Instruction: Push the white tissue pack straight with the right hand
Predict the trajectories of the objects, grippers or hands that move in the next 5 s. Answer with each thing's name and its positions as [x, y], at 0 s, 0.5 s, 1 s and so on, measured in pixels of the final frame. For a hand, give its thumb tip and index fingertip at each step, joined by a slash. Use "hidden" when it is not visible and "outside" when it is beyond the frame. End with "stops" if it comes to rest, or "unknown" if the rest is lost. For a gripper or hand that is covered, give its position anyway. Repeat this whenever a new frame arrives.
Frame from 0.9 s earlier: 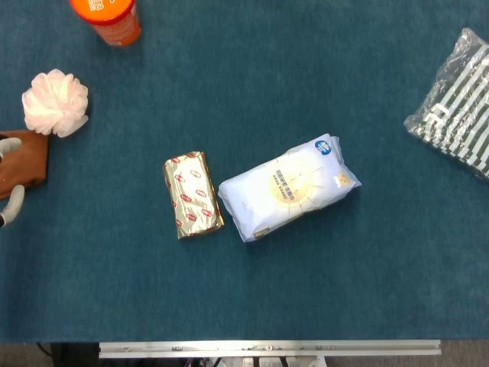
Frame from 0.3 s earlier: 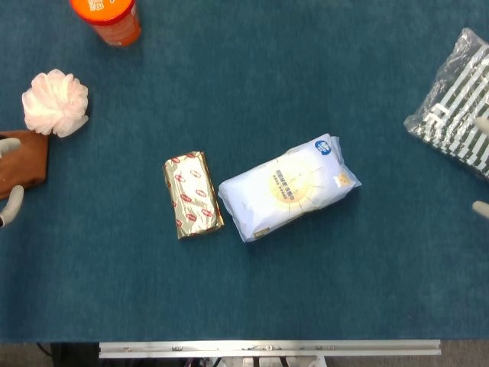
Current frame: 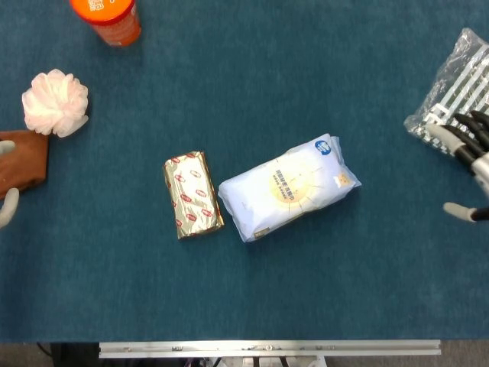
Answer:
white tissue pack: [289, 187] [289, 187] [289, 187] [286, 187] [284, 177] [296, 168] [293, 167] [293, 167] [287, 148] [285, 155] [288, 153]
left robot hand: [14, 190]/[13, 144] [6, 192]/[3, 146] [2, 192]/[0, 148] [0, 194]/[0, 149] [0, 194]/[0, 149] [0, 194]/[0, 149] [0, 196]/[0, 151] [0, 196]/[0, 151] [0, 195]/[0, 150] outside [0, 196]/[0, 151]
right robot hand: [445, 206]/[427, 127] [369, 204]/[342, 131] [331, 197]/[300, 131] [322, 197]/[299, 154] [322, 189]/[300, 141] [332, 186]/[314, 136] [338, 182]/[318, 109] [336, 180]/[314, 115] [334, 166]/[317, 112] [331, 172]/[313, 121] [340, 160]/[326, 93]

